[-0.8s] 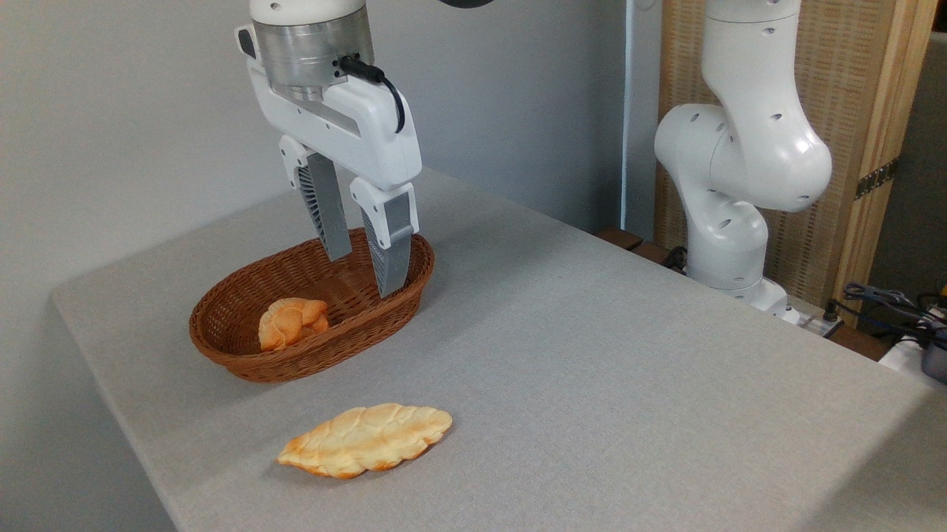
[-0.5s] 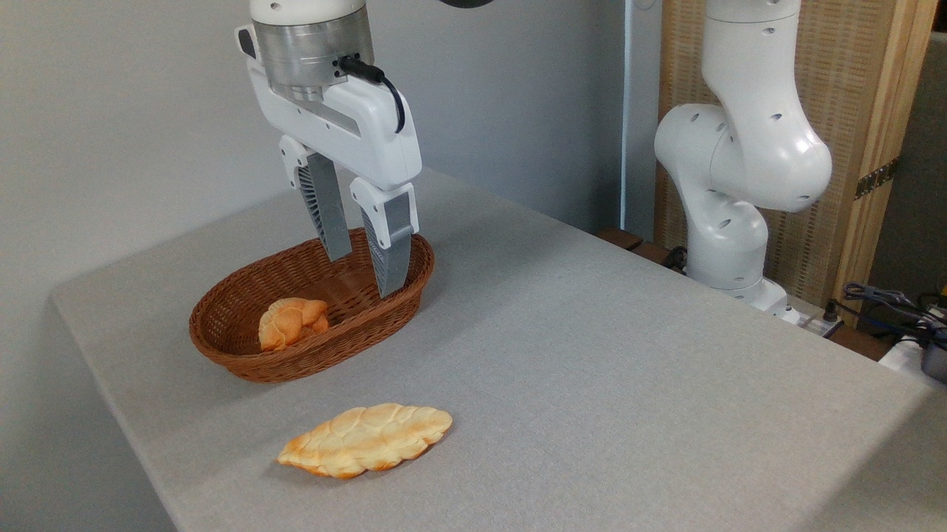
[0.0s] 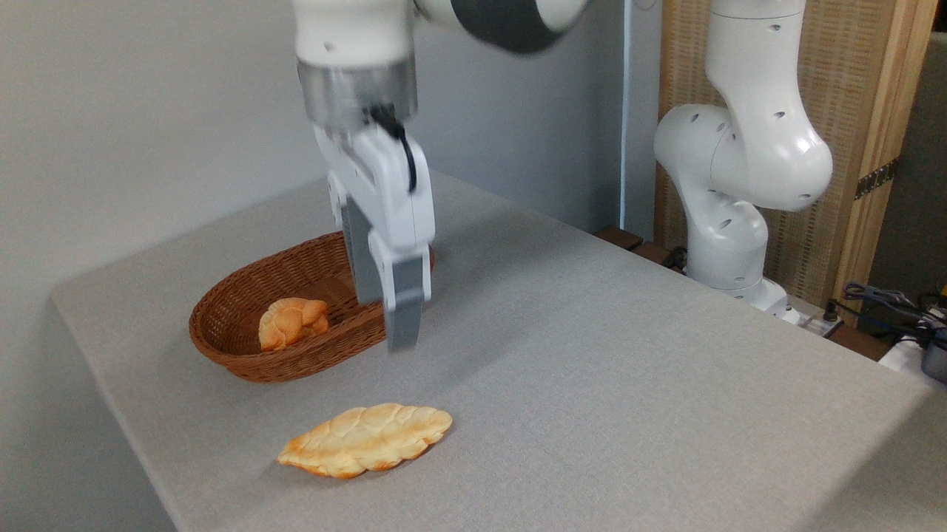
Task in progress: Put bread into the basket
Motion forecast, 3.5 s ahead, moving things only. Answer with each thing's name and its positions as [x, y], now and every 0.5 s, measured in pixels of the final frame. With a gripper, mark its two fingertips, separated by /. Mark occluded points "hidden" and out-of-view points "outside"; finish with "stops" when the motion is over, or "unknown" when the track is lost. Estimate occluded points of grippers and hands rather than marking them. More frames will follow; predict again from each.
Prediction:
long golden bread: [365, 440] [365, 440] [357, 425] [355, 423] [357, 344] [340, 256] [349, 279] [357, 299]
robot gripper: [371, 301]/[402, 350] [374, 411]/[397, 465] [366, 406]/[384, 462] [363, 414]/[371, 448] [364, 330]/[376, 359] [346, 242]/[358, 265] [339, 239]/[361, 267] [333, 236]/[364, 269]

